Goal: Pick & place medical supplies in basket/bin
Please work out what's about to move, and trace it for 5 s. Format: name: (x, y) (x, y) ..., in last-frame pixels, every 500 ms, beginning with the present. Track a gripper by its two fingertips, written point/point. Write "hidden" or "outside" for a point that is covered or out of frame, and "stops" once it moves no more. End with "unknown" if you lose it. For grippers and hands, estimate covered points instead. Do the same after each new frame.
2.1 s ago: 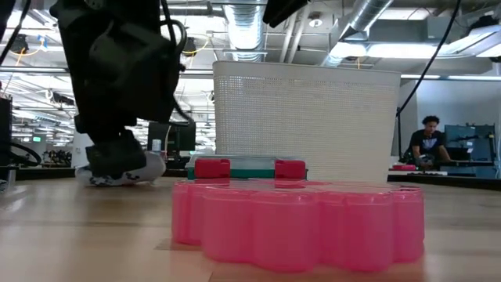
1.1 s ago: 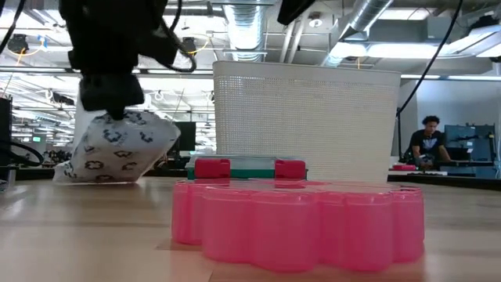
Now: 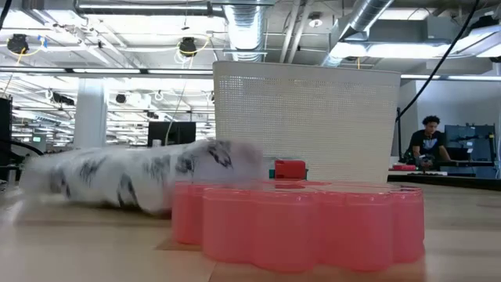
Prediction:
white Vakly plastic package: (145, 175) (147, 178) (147, 178) (147, 178) (147, 178) (147, 178) (147, 178) (160, 180) (169, 181) (177, 180) (178, 178)
pink flower-shaped plastic container: (298, 224) (298, 224) (298, 224) (298, 224) (298, 224) (298, 224) (298, 224) (359, 232) (389, 234) (407, 236) (407, 236)
robot's left gripper: outside (190, 1)/(190, 1) (145, 78)/(142, 78) (102, 124)/(87, 133) (95, 62)/(89, 66) (95, 107)/(92, 96) (92, 149)/(90, 137) (98, 180)/(93, 167) (121, 157)/(114, 134) (119, 156)/(112, 132) (122, 154)/(115, 130)
robot's right gripper: outside outside outside outside (362, 28)/(360, 28) (375, 41)/(374, 56) (342, 74)/(351, 102) (289, 116)/(308, 149) (266, 140)/(293, 178) (309, 127)/(338, 169) (286, 107)/(316, 154)

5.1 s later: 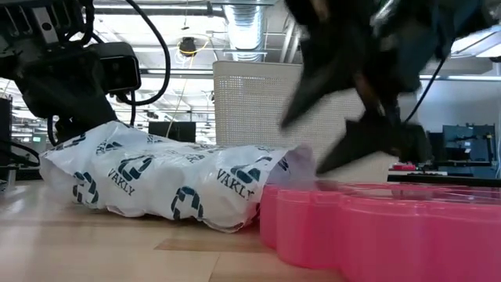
white Vakly plastic package: (179, 178) (160, 178) (146, 178) (145, 179) (144, 179) (143, 178) (135, 133) (145, 137) (153, 134) (143, 82) (132, 31)
pink flower-shaped plastic container: (407, 236) (419, 238) (421, 239) (421, 239) (421, 239) (421, 239) (421, 239) (421, 239) (421, 239) (419, 238) (416, 237)
robot's left gripper: (123, 153)/(116, 128) (118, 170)/(115, 144) (107, 175)/(102, 149) (109, 170)/(103, 144) (111, 168)/(104, 142) (110, 168)/(102, 142) (111, 171)/(103, 146) (115, 170)/(108, 146) (120, 158)/(113, 131) (98, 160)/(91, 129) (87, 181)/(80, 155)
robot's right gripper: (284, 132)/(316, 174) (235, 166)/(269, 216) (237, 154)/(263, 200) (238, 153)/(263, 199) (237, 150)/(264, 199) (232, 157)/(260, 201) (198, 86)/(220, 146) (200, 91)/(219, 146) (218, 78)/(231, 131) (237, 70)/(249, 130) (246, 60)/(255, 122)

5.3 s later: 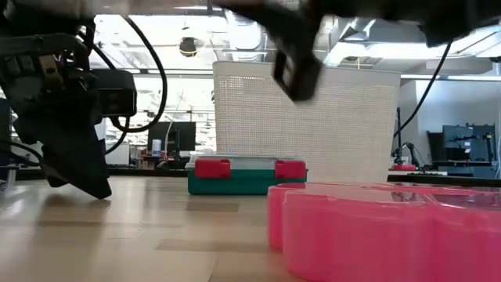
robot's left gripper: (108, 198)/(106, 182) (110, 197)/(107, 183) (118, 194)/(116, 182) (119, 194)/(115, 182) (119, 194)/(115, 182) (118, 194)/(113, 183) (122, 193)/(117, 182) (124, 190)/(120, 179) stops
robot's right gripper: outside outside (299, 88)/(310, 92) (298, 145)/(312, 146) (282, 88)/(296, 95) (283, 71)/(296, 80) outside (325, 90)/(305, 105) (271, 127)/(267, 133) (254, 155)/(244, 147) (261, 165)/(248, 154)

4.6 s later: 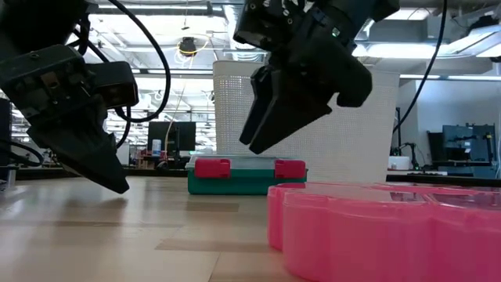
teal case with red latches: (247, 175) (246, 175) (247, 175) (243, 153) hidden hidden (271, 56) hidden hidden hidden hidden
robot's right gripper: (256, 156)/(245, 148) (263, 178)/(250, 166) (262, 187)/(254, 176) (247, 160)/(247, 159) outside outside (261, 83)/(261, 83) (281, 129)/(283, 129) (267, 119)/(274, 120) (264, 22)/(271, 32) outside

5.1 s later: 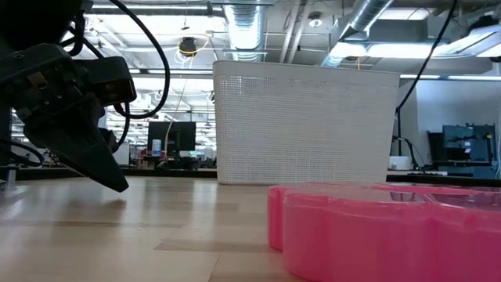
pink flower-shaped plastic container: (415, 237) (415, 237) (415, 237) (382, 158) (350, 79) (317, 0) hidden (295, 19) hidden hidden hidden
robot's left gripper: (125, 189)/(119, 180) (122, 192)/(117, 183) (118, 193)/(112, 185) (112, 193)/(105, 184) (112, 194)/(104, 185) (119, 190)/(113, 182) (127, 186)/(123, 178) (126, 184)/(123, 177) (130, 182)/(126, 176) (133, 180)/(129, 175) (173, 106)/(173, 99)
robot's right gripper: outside (431, 29)/(394, 74) (397, 145)/(361, 157) (436, 223)/(386, 208) (424, 237)/(389, 221) outside/(285, 5) outside (288, 78)/(299, 76) (259, 128)/(271, 130) (262, 127)/(274, 130) (273, 48)/(283, 54)

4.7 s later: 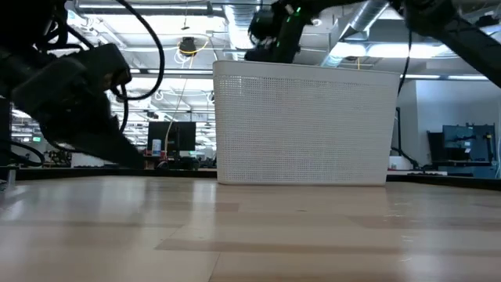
robot's left gripper: (144, 170)/(142, 166) (183, 18)/(183, 7) outside (110, 1)/outside outside (105, 10)/outside (106, 46)/(93, 33) (106, 57)/(93, 46) stops
robot's right gripper: (262, 106)/(273, 110) (294, 17)/(301, 24) outside outside (446, 14)/(422, 25) (439, 41)/(418, 49) (425, 84)/(408, 89) (422, 89)/(407, 93) stops

